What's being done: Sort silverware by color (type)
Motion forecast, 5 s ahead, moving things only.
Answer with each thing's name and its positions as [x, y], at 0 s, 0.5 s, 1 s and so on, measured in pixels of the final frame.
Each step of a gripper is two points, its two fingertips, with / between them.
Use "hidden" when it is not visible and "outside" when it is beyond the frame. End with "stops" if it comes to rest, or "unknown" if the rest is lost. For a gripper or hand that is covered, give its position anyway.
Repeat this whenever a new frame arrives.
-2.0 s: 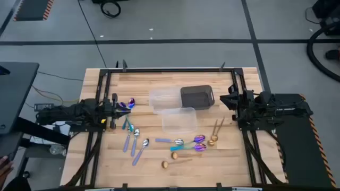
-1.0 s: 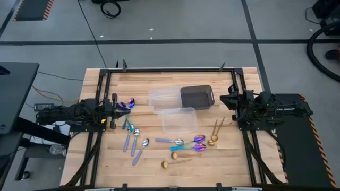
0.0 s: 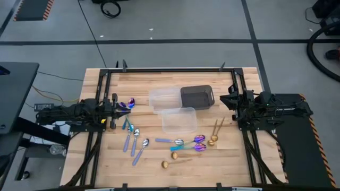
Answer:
robot's left gripper: [131, 110]/[131, 112] [131, 109]/[131, 111] [128, 106]/[128, 108] [118, 90]/[118, 92] [127, 82]/[128, 83] [139, 85]/[140, 86] stops
robot's right gripper: [220, 98]/[220, 96] [220, 98]/[220, 96] [224, 96]/[224, 94] [216, 91]/[216, 90] [201, 92]/[202, 91] [192, 99]/[192, 98] [198, 108]/[198, 107] [210, 120]/[210, 118] [209, 134]/[210, 128] [206, 138]/[208, 134] [203, 139]/[205, 136]

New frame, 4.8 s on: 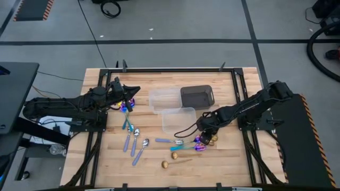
iridescent spoon with teal handle: [190, 142] [190, 143] [188, 143] [188, 141] [188, 142] [186, 137] [184, 122] [183, 119] [179, 121] stops
robot's right gripper: [204, 140]/[206, 136] [202, 139]/[204, 136] [201, 138]/[201, 137] [201, 136]/[201, 135] [202, 138]/[202, 138] [198, 132]/[198, 132] [199, 116]/[199, 116] [196, 113]/[196, 113] [190, 113]/[190, 113] stops

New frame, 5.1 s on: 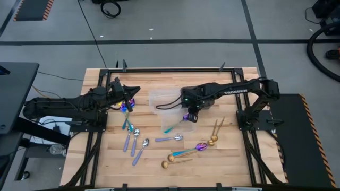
robot's left gripper: [140, 87]/[141, 88] [140, 88]/[141, 89] [138, 81]/[138, 82] stops
robot's right gripper: [189, 114]/[190, 111] [187, 128]/[187, 125] [190, 144]/[190, 141] [211, 139]/[211, 135] [219, 135]/[217, 131] [219, 134]/[217, 131] [219, 133]/[218, 132] [217, 132]/[217, 132] [213, 131]/[213, 130] [205, 114]/[205, 114] [198, 99]/[198, 99]

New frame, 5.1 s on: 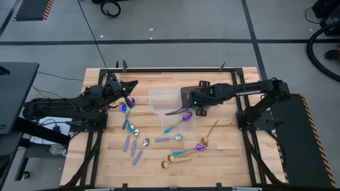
robot's right gripper: [197, 98]/[197, 98] [195, 94]/[195, 94] [194, 96]/[194, 96] [194, 99]/[195, 98] [194, 98]/[195, 95] [186, 106]/[188, 103] [188, 125]/[188, 121] [186, 144]/[186, 140] [191, 151]/[190, 147] stops

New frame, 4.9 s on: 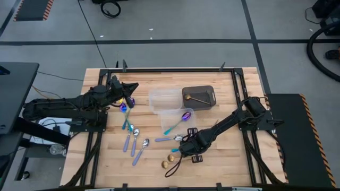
iridescent spoon with blue handle: [191, 148] [191, 148] [191, 148] [191, 148] [191, 148] [191, 148] [191, 148] [191, 147] [191, 146] [189, 144] [188, 142]
robot's left gripper: [138, 83]/[139, 84] [138, 84]/[139, 85] [139, 85]/[140, 86] [139, 85]/[140, 86] [139, 85]/[140, 86] [141, 89]/[142, 90] stops

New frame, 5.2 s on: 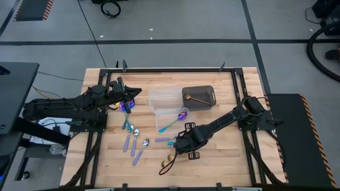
iridescent spoon with blue handle: [187, 141] [182, 132] [177, 123] [175, 119] [174, 125] stops
robot's left gripper: [142, 89]/[142, 90] [142, 89]/[142, 90] [142, 89]/[142, 90] [142, 89]/[142, 90] [142, 89]/[142, 90] [141, 89]/[142, 90] [138, 100]/[139, 101] [135, 111]/[135, 112] [138, 136]/[138, 136] [140, 151]/[141, 152] [142, 154]/[144, 156]
robot's right gripper: [189, 142]/[189, 142] [185, 131]/[185, 130] [179, 121]/[179, 120] [177, 116]/[177, 116] [174, 122]/[174, 122] [178, 122]/[177, 121] [177, 119]/[176, 115] [175, 113]/[175, 109] [179, 128]/[180, 125] [182, 132]/[182, 128] [186, 136]/[186, 132]

